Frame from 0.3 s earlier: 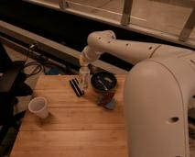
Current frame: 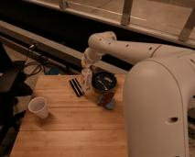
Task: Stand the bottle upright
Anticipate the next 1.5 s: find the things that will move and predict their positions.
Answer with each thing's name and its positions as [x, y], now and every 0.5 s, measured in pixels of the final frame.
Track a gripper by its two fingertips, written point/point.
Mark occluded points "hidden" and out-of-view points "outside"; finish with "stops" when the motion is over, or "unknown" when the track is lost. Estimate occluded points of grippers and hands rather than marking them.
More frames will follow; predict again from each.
clear plastic bottle: [87, 80] [89, 83] [90, 85] [90, 85]
robot's right gripper: [85, 66]/[87, 66] [87, 69]/[89, 69] [84, 73]/[94, 70] [81, 74]/[98, 70]

